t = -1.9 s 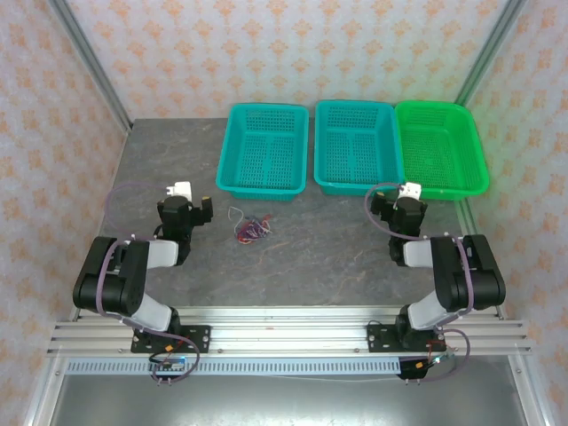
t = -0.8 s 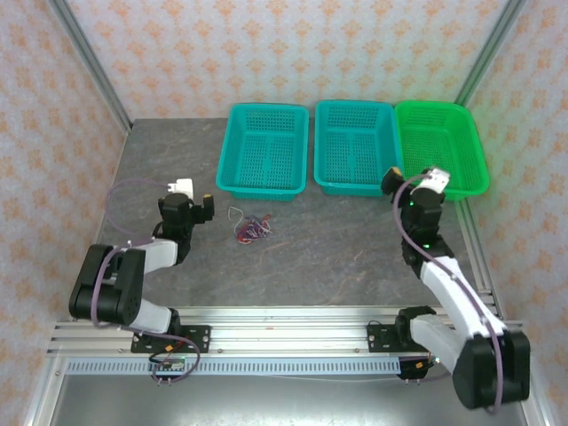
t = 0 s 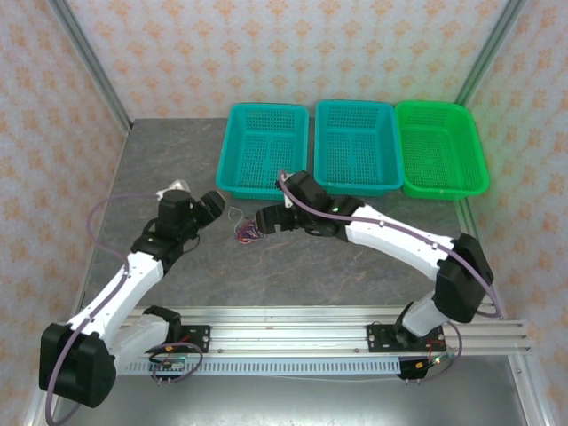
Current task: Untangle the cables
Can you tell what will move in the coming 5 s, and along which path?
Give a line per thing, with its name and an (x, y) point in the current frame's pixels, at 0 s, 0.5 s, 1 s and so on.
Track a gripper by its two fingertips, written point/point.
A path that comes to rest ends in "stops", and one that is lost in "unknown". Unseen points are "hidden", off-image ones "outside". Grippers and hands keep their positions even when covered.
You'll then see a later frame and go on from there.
white cable: (244, 224) (244, 224) (244, 224) (245, 224) (248, 225) (252, 225) (267, 227) (286, 229) (292, 225) (293, 222) (288, 220)
white cable: (252, 232) (252, 232) (252, 232) (252, 232) hidden hidden hidden (297, 218) (301, 217) stops
white cable: (259, 229) (259, 229) (259, 229) (259, 229) hidden hidden hidden (301, 217) hidden hidden hidden
red cable: (252, 230) (252, 230) (252, 230) (257, 230) (271, 231) (285, 231) (292, 225) (296, 217) (301, 217) (304, 219) (307, 221)
dark blue cable: (253, 229) (253, 229) (253, 229) (253, 229) hidden hidden hidden (299, 219) hidden hidden hidden
robot's left gripper: (201, 210)/(218, 197) (224, 224)/(236, 213) (224, 215)/(239, 204) (227, 213)/(227, 213) (220, 204)/(221, 204) (182, 214)/(182, 214) (215, 245)/(216, 245) (256, 239)/(267, 245) (292, 231)/(301, 240) (291, 221)/(291, 221) (264, 222)/(276, 229)
robot's right gripper: (263, 219)/(292, 211) (263, 225)/(293, 219) (267, 225)/(297, 218) (269, 220)/(300, 214) (241, 230)/(271, 220) (282, 224)/(292, 224) (303, 220)/(305, 220) (303, 206)/(305, 206) (304, 209)/(305, 208) (309, 212)/(311, 211) (320, 210)/(321, 210)

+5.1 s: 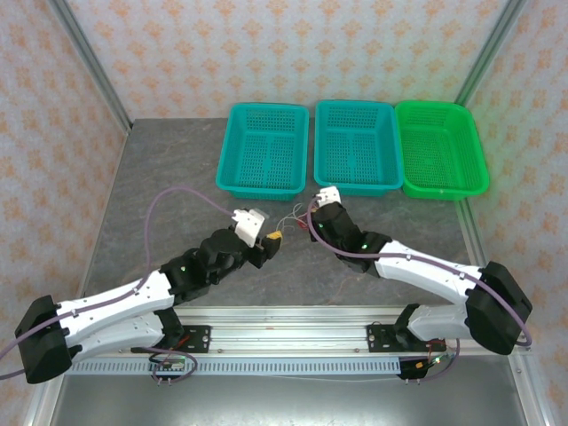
white cable: (288, 220) (292, 223) (288, 225) (284, 228) (280, 231) (268, 226) (268, 222) (290, 221) (274, 257) (274, 257) (270, 255)
white cable: (304, 215) hidden hidden hidden (292, 221) (307, 221) (321, 218) (307, 213) (304, 224) stops
red cable: (308, 221) (301, 223) (297, 223) (294, 223) (290, 223) (314, 225) (328, 223) (317, 213) (306, 225) (308, 225) (304, 220)
dark blue cable: hidden hidden hidden hidden hidden hidden hidden (323, 215) (305, 227) (309, 227) (306, 222)
robot's left gripper: (264, 222)/(279, 232) (280, 213)/(294, 225) (293, 223)/(297, 228) (289, 212)/(289, 212) (276, 218)/(276, 218) (238, 217)/(238, 217) (229, 223)/(230, 223) (255, 230)/(269, 237) (286, 211)/(298, 227) (308, 227)/(308, 227) (292, 217)/(292, 218)
robot's right gripper: (318, 211)/(319, 211) (300, 219)/(302, 219) (300, 218)/(302, 217) (298, 219)/(299, 218) (297, 214)/(301, 213) (324, 218)/(329, 219) (338, 217)/(340, 218) (325, 207)/(326, 207) (309, 219)/(310, 219) (311, 221)/(312, 220) (309, 211)/(317, 210)

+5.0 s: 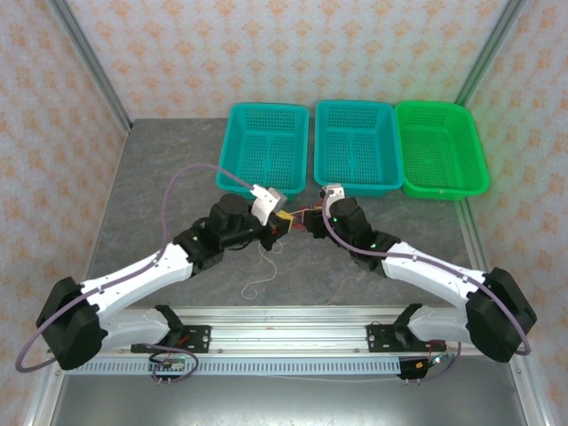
white cable: (270, 255) (263, 246) (253, 209) (244, 136) (251, 137) (264, 163) stops
white cable: (304, 221) (320, 232) (327, 236) (328, 236) (328, 236) (328, 236) (328, 236) (318, 235) (300, 240) (290, 243) (297, 232)
white cable: hidden hidden (348, 238) (348, 238) (348, 238) (348, 239) hidden hidden (309, 243) (305, 244) (340, 242)
red cable: (304, 220) (326, 233) (336, 238) (336, 239) (336, 239) (336, 239) (335, 239) (325, 238) (303, 242) (292, 245) (334, 235)
dark blue cable: (306, 222) hidden (340, 237) (340, 237) (340, 237) (340, 237) (340, 238) (331, 239) (309, 242) (299, 245) (341, 240)
robot's left gripper: (292, 217)/(293, 218) (270, 203)/(271, 203) (255, 164)/(255, 164) (228, 29)/(228, 29) (258, 61)/(259, 61) (249, 134)/(269, 133) (265, 166)/(284, 177) (267, 225)/(281, 237) (269, 237)/(283, 244) (273, 241)/(273, 241) (245, 227)/(245, 227)
robot's right gripper: (309, 211)/(317, 210) (342, 228)/(348, 229) (327, 210)/(355, 216) (340, 201)/(364, 210) (342, 206)/(367, 215) (346, 213)/(371, 223) (335, 220)/(364, 230) (334, 229)/(339, 230) (304, 231)/(306, 231) (297, 234)/(298, 234) (344, 228)/(348, 230)

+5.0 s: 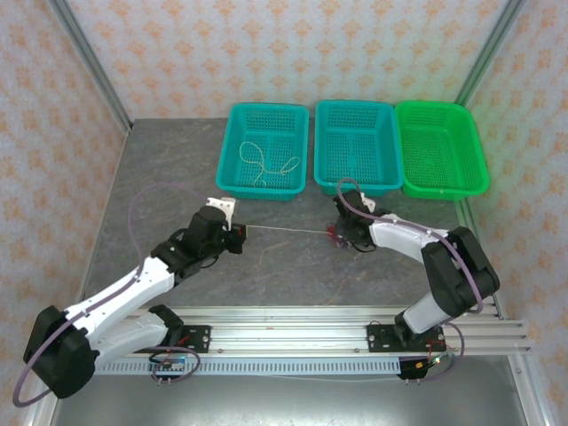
white cable: (297, 232) (295, 234) (291, 235) (281, 232) (275, 235) (285, 252) (297, 273) (297, 273) (298, 274) (291, 272) (289, 259)
white cable: (343, 242) (342, 243) (341, 243) (336, 245) (343, 247) (351, 248) (342, 249) (339, 250) (337, 250) (353, 254) (374, 259)
red cable: (337, 234) (337, 236) (338, 238) (339, 242) (348, 244) (354, 240) (341, 239) (339, 239) (337, 239) (356, 242) (382, 243)
dark blue cable: (343, 240) (339, 240) (335, 241) (334, 243) (348, 243) (356, 241) (343, 242) (340, 242) (338, 243) (356, 248) (378, 254)
robot's left gripper: (243, 227)/(243, 227) (235, 234)/(235, 234) (235, 232)/(235, 232) (225, 232)/(225, 232) (194, 235)/(194, 235) (204, 241)/(204, 241) (235, 239)/(250, 242) (303, 246)/(315, 253) (322, 252)/(322, 252) (300, 254)/(300, 254) (291, 247)/(292, 247)
robot's right gripper: (346, 229)/(351, 231) (327, 225)/(350, 231) (317, 223)/(336, 221) (332, 226)/(332, 226) (382, 226)/(382, 226) (379, 225)/(379, 225) (350, 222)/(350, 222) (345, 222)/(345, 222) (346, 221)/(346, 221) (392, 238)/(392, 238) (374, 227)/(390, 237)

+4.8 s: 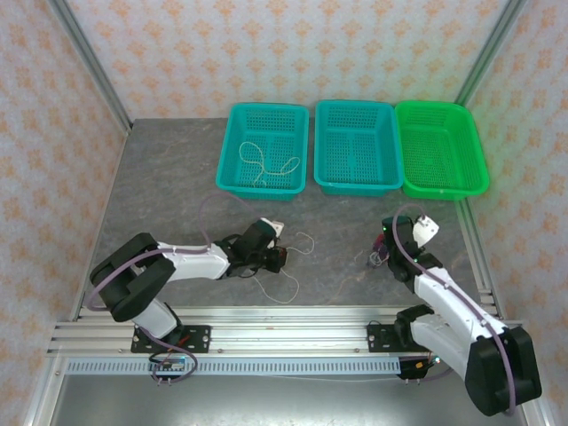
white cable: (286, 270) (293, 246) (312, 137) (291, 137) (269, 157) (269, 169) stops
white cable: (375, 258) (373, 260) (373, 260) (373, 260) (373, 260) (373, 260) (354, 252) (320, 252) (296, 254) (294, 253) (292, 244)
red cable: (382, 243) hidden hidden hidden hidden hidden (359, 246) (328, 242) (302, 239) (308, 239) (336, 238)
dark blue cable: (381, 251) (375, 258) (375, 258) (375, 258) (375, 258) (375, 258) (357, 254) (325, 255) (302, 256) (308, 254) (337, 243)
robot's left gripper: (285, 256)/(285, 256) (300, 221)/(300, 221) (282, 93)/(282, 93) (266, 83)/(266, 83) (251, 136)/(258, 135) (239, 121)/(261, 119) (251, 202)/(271, 207) (260, 247)/(272, 251) (283, 249)/(293, 252) (289, 247)/(289, 247) (255, 238)/(255, 238)
robot's right gripper: (403, 234)/(405, 236) (363, 219)/(381, 230) (365, 220)/(383, 233) (367, 223)/(385, 236) (366, 226)/(383, 238) (371, 226)/(393, 242) (361, 238)/(362, 239) (304, 235)/(305, 236) (297, 240)/(297, 240) (304, 238)/(305, 239) (361, 235)/(361, 235)

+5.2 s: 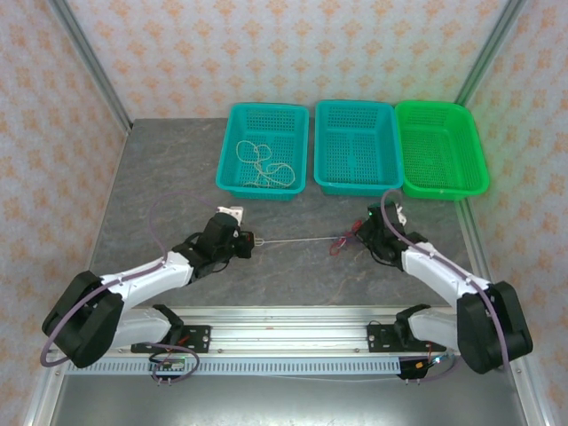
white cable: (291, 241) (304, 249) (316, 251) (328, 253) (341, 255) (353, 256) (354, 258) (353, 260) (333, 260) (291, 237) (255, 219)
red cable: (347, 237) (337, 237) (334, 238) (341, 237) (350, 235) (360, 234) (361, 233) (361, 233) (368, 236) (374, 238) (375, 236)
dark blue cable: (348, 239) (335, 240) (331, 241) (340, 241) (351, 240) (361, 239) (362, 239) (363, 240) (372, 242) (381, 244) (377, 251)
robot's left gripper: (251, 237)/(251, 237) (260, 247)/(272, 252) (308, 252)/(318, 261) (312, 249)/(312, 249) (262, 223)/(262, 223) (255, 235)/(262, 236) (328, 244)/(337, 245) (354, 258)/(365, 259) (349, 249)/(350, 249) (292, 219)/(293, 219) (262, 203)/(262, 203)
robot's right gripper: (367, 233)/(367, 233) (344, 231)/(344, 232) (340, 232)/(341, 233) (352, 233)/(353, 234) (385, 232)/(385, 232) (381, 231)/(381, 232) (369, 226)/(369, 227) (370, 228)/(370, 228) (386, 235)/(386, 236) (403, 244)/(403, 244) (400, 239)/(401, 239)

